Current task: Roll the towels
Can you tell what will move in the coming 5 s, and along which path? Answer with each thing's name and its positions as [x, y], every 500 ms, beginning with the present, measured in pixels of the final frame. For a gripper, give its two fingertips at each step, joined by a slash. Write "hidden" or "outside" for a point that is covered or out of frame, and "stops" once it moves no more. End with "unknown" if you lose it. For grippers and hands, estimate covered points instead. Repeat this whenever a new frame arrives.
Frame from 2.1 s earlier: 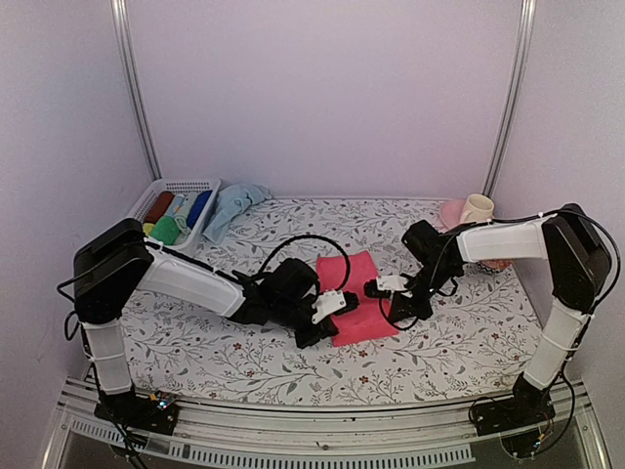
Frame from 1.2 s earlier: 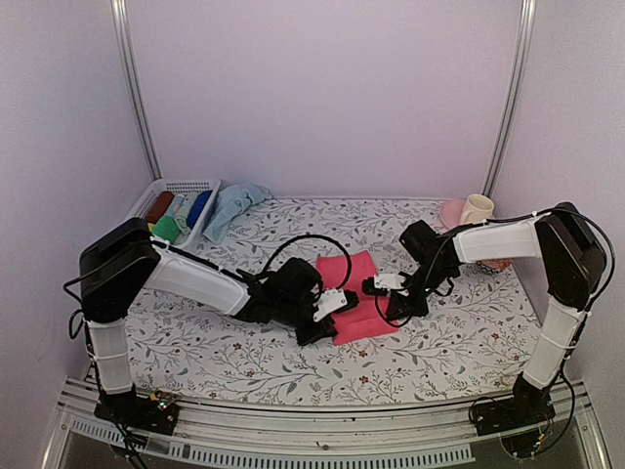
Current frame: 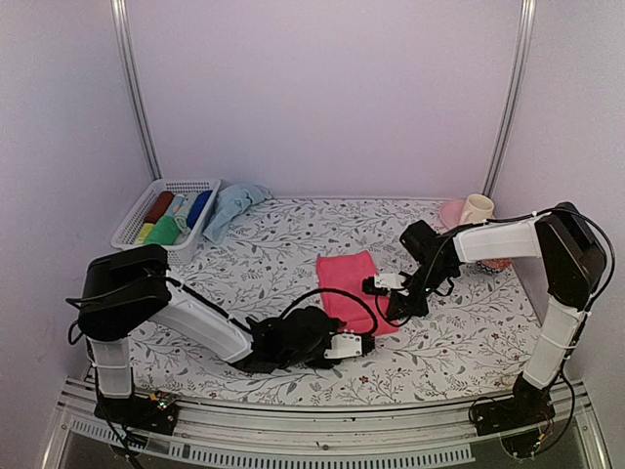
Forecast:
robot's left gripper: [343, 324]/[345, 346] [343, 339]/[343, 341] [340, 335]/[340, 337] [338, 334]/[338, 337] [338, 335]/[339, 339] [337, 337]/[338, 342] [334, 343]/[335, 347] [329, 340]/[330, 347] [315, 339]/[319, 354] [316, 326]/[319, 349] [331, 337]/[329, 358]
robot's right gripper: [388, 319]/[388, 315] [388, 320]/[388, 313] [402, 328]/[398, 304] [387, 337]/[381, 311] [379, 343]/[373, 320] [375, 332]/[374, 329] [375, 339]/[375, 337] stops

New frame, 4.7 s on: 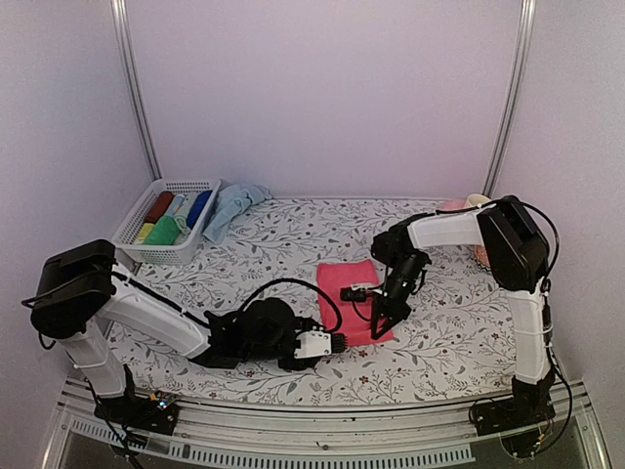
robot's left gripper: [324, 329]/[325, 352] [338, 334]/[336, 355] [345, 336]/[343, 354] [340, 336]/[338, 354] [342, 332]/[342, 342] [343, 339]/[343, 341] [342, 338]/[343, 340] [345, 337]/[345, 339] [345, 337]/[345, 338] [343, 332]/[344, 343] [318, 310]/[325, 334]
robot's right gripper: [375, 337]/[374, 336] [374, 336]/[374, 335] [374, 336]/[374, 335] [374, 336]/[374, 335] [374, 336]/[374, 335] [377, 331]/[376, 324] [395, 326]/[391, 305] [389, 339]/[382, 311] [371, 342]/[366, 323] [367, 331]/[367, 328] [366, 332]/[365, 329]

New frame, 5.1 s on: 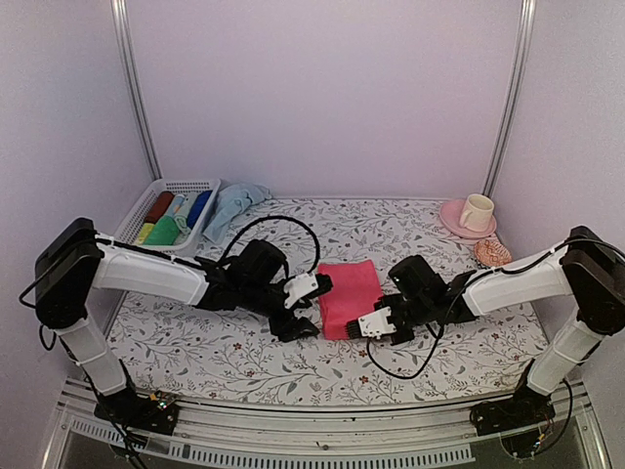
robot's left gripper: [311, 308]/[318, 334] [314, 315]/[319, 347] [330, 323]/[330, 351] [342, 319]/[342, 343] [344, 326]/[343, 335] [346, 331]/[346, 335] [349, 333]/[349, 335] [351, 331]/[352, 333] [350, 329]/[351, 331] [350, 328]/[350, 331] [329, 311]/[335, 329]
robot's right gripper: [367, 331]/[366, 328] [366, 331]/[366, 328] [365, 331]/[364, 329] [366, 331]/[365, 329] [367, 332]/[366, 330] [372, 332]/[367, 322] [402, 330]/[396, 308] [398, 342]/[390, 309] [373, 338]/[369, 317] [369, 328]/[368, 319] [367, 327]/[366, 321]

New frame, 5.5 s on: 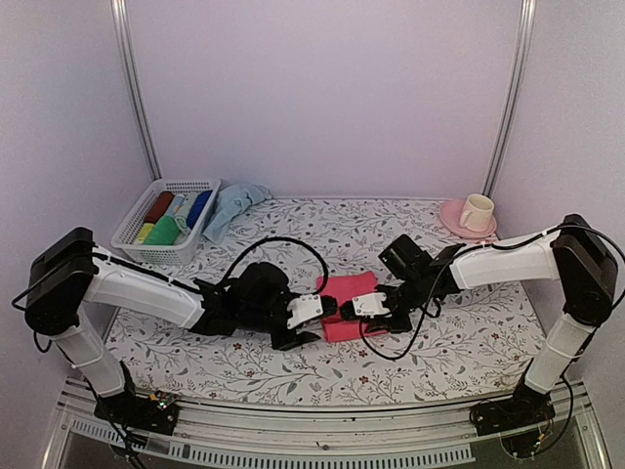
pink towel: [352, 307] [352, 308] [352, 308] [352, 308] [354, 310] [361, 316] [366, 320] [362, 320] [360, 320] stops
robot's left gripper: [314, 314]/[319, 338] [330, 322]/[332, 347] [342, 326]/[342, 349] [343, 329]/[342, 342] [344, 335]/[344, 339] [356, 347]/[356, 351] [360, 347]/[361, 351] [358, 344]/[359, 347] [359, 344]/[359, 346] [355, 338]/[358, 347] [319, 321]/[327, 339]
robot's right gripper: [366, 332]/[365, 327] [363, 335]/[362, 331] [362, 336]/[360, 332] [362, 337]/[360, 333] [364, 340]/[361, 331] [395, 336]/[389, 315] [417, 346]/[411, 317] [386, 357]/[377, 333] [378, 351]/[372, 330] [371, 340]/[369, 331] [367, 341]/[364, 332]

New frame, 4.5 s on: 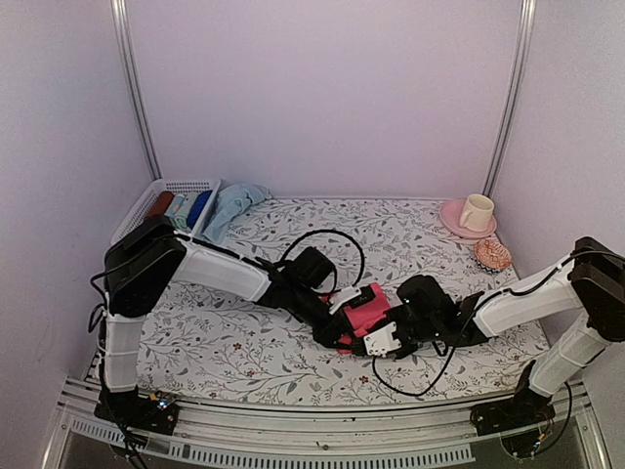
pink towel: [358, 319] [356, 316] [354, 323] [351, 326] [350, 329] [350, 332] [355, 334] [360, 330] [356, 328] stops
robot's left gripper: [354, 338]/[358, 347] [317, 320]/[324, 339] [314, 327]/[320, 354] [338, 345]/[339, 373] [347, 341]/[348, 369] [347, 348]/[348, 358] [351, 353]/[351, 356] [354, 344]/[355, 347] [351, 340]/[352, 341] [350, 338]/[350, 339] [347, 336]/[349, 340]
robot's right gripper: [371, 340]/[369, 331] [366, 341]/[364, 332] [364, 346]/[361, 339] [357, 350]/[355, 344] [357, 354]/[354, 349] [358, 356]/[355, 351] [375, 352]/[367, 334] [403, 348]/[392, 321] [383, 352]/[372, 322] [369, 355]/[360, 330] [361, 344]/[358, 335]

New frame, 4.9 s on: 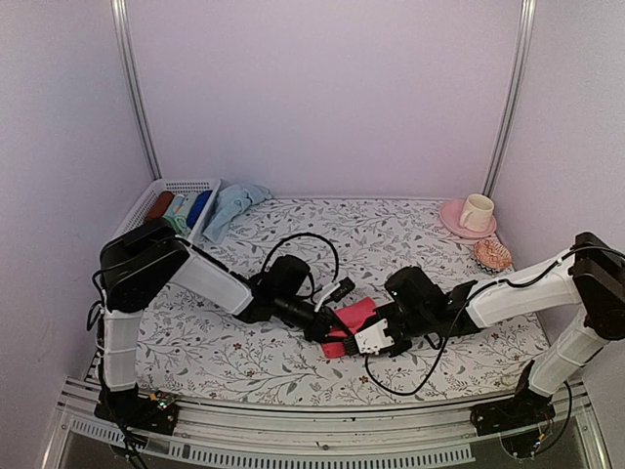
pink towel: [353, 328] [347, 328] [342, 334] [342, 333] [344, 338] [350, 342] [361, 338] [372, 324] [374, 314] [370, 311] [372, 309]
robot's left gripper: [348, 337]/[349, 339] [329, 327]/[336, 338] [306, 324]/[316, 344] [319, 337]/[325, 364] [333, 341]/[337, 369] [340, 357]/[340, 361] [344, 348]/[345, 351] [367, 330]/[370, 332] [369, 316]/[372, 316] stops
robot's right gripper: [363, 346]/[358, 333] [354, 344]/[351, 336] [352, 350]/[348, 343] [347, 349]/[344, 343] [348, 359]/[345, 354] [352, 360]/[346, 351] [384, 309]/[382, 278] [410, 270]/[426, 244] [401, 279]/[412, 263] [397, 289]/[407, 278] [394, 296]/[401, 292]

